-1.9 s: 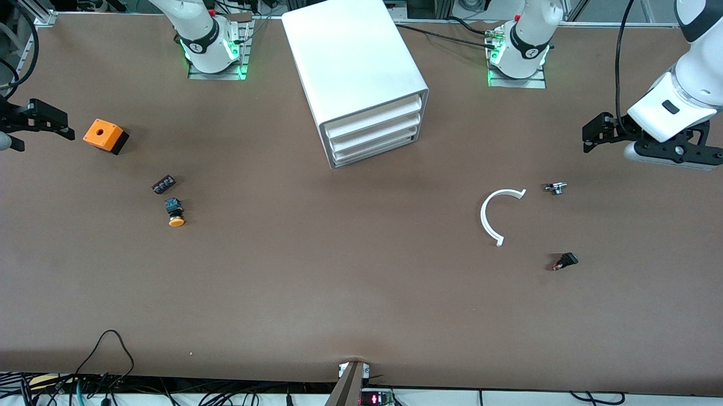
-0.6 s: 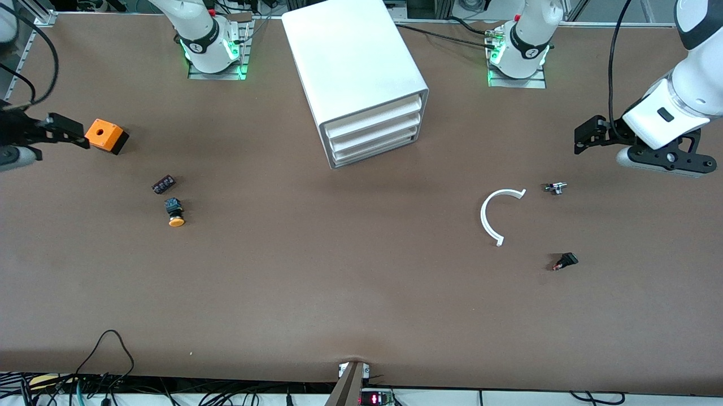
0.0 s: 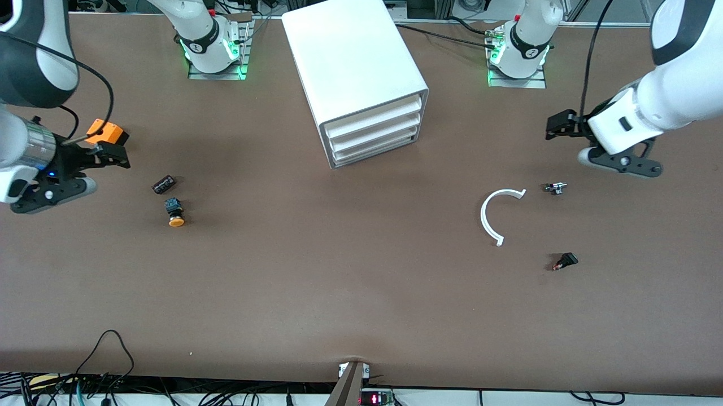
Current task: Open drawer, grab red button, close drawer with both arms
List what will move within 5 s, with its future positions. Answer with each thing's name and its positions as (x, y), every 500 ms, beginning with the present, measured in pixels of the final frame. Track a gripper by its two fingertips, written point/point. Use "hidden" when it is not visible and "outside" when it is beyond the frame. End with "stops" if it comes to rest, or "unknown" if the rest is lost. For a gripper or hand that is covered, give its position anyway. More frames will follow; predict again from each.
white drawer: (359, 99) (359, 99) (359, 99) (359, 99) (359, 99) (359, 99) (359, 99) (362, 104) (368, 119) (375, 134) (383, 148)
red push button: hidden hidden hidden hidden hidden hidden hidden hidden (369, 136) (377, 150) (385, 164)
robot's left gripper: (548, 136)/(588, 145) (480, 134)/(509, 150) (441, 149)/(451, 172) (421, 144)/(424, 163) (403, 134)/(406, 152) (396, 126)/(397, 134) (396, 126)/(396, 129) (396, 127)/(396, 130) (403, 148)/(403, 151) (413, 171)/(413, 174) (422, 183)/(423, 186)
robot's right gripper: (86, 178)/(126, 164) (111, 197)/(148, 182) (140, 216)/(174, 200) (182, 231)/(215, 209) (217, 231)/(241, 201) (249, 227)/(265, 193) (279, 229)/(284, 193) (315, 227)/(314, 192) (315, 230)/(314, 195) (321, 226)/(318, 192) (346, 208)/(341, 175)

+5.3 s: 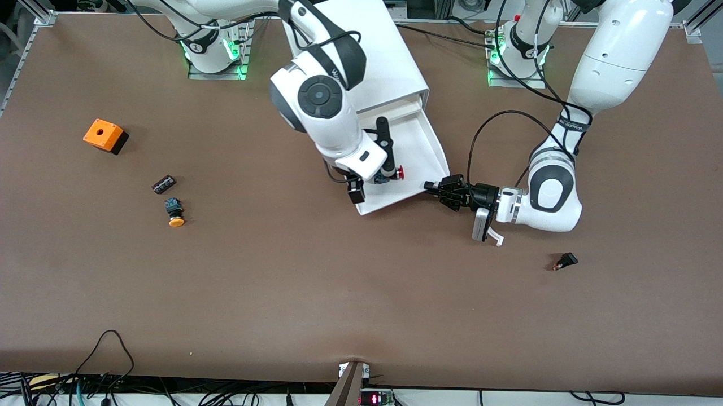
robot's left gripper: (424, 186)/(424, 190) (427, 185)/(427, 194) (436, 179)/(438, 200) (455, 176)/(462, 196) (472, 171)/(489, 190) (489, 174)/(519, 192) (514, 171)/(554, 186) (560, 182)/(605, 193) (561, 181)/(608, 184) (563, 182)/(610, 184) (563, 195)/(609, 192)
robot's right gripper: (360, 197)/(356, 164) (371, 191)/(370, 158) (374, 188)/(375, 156) (377, 186)/(378, 155) (380, 184)/(379, 154) (381, 187)/(380, 157) (382, 186)/(382, 161) (381, 185)/(381, 165) (382, 184)/(381, 170) stops

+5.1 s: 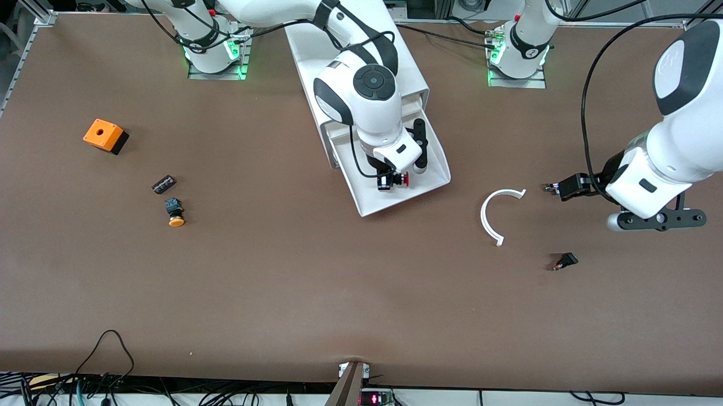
white drawer: (387, 158) (387, 158) (387, 158) (387, 158) (387, 158) (387, 158) (384, 151) (379, 141) (370, 123) (365, 111) (362, 105)
red push button: (393, 179) (372, 199) (336, 227) (296, 244) (274, 243) (256, 236) (239, 222) (227, 210) stops
robot's left gripper: (563, 196)/(609, 194) (555, 197)/(598, 192) (492, 191)/(531, 183) (452, 223)/(488, 218) (413, 230)/(444, 221) (403, 217)/(433, 208) (390, 204)/(419, 194) (386, 192)/(416, 183) (377, 174)/(407, 166) (372, 161)/(402, 154) (367, 151)/(397, 145)
robot's right gripper: (385, 189)/(385, 175) (359, 210)/(363, 196) (324, 232)/(333, 218) (284, 245)/(298, 236) (261, 238)/(275, 234) (250, 227)/(263, 225) (223, 213)/(237, 212) (221, 203)/(235, 202) (210, 205)/(231, 202) (203, 211)/(234, 207) (190, 214)/(224, 209)

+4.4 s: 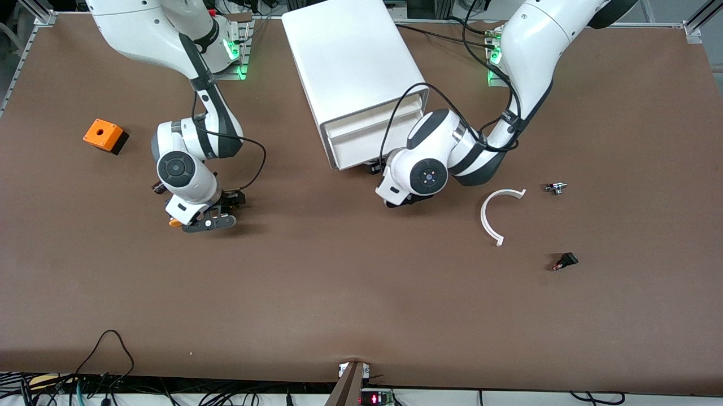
robot's left gripper: (373, 163)/(403, 155) (368, 152)/(397, 146) (364, 144)/(393, 139) (362, 139)/(391, 134) (373, 153)/(404, 146) (422, 181)/(457, 173) (478, 196)/(519, 198) (537, 190)/(583, 193) (572, 176)/(618, 178) (576, 158)/(621, 159) (577, 159)/(622, 160)
robot's right gripper: (204, 209)/(235, 205) (193, 215)/(226, 211) (146, 197)/(185, 194) (103, 188)/(146, 182) (40, 185)/(87, 175) (33, 185)/(80, 172) (22, 165)/(70, 153) (32, 167)/(79, 155) (33, 158)/(79, 147) stops

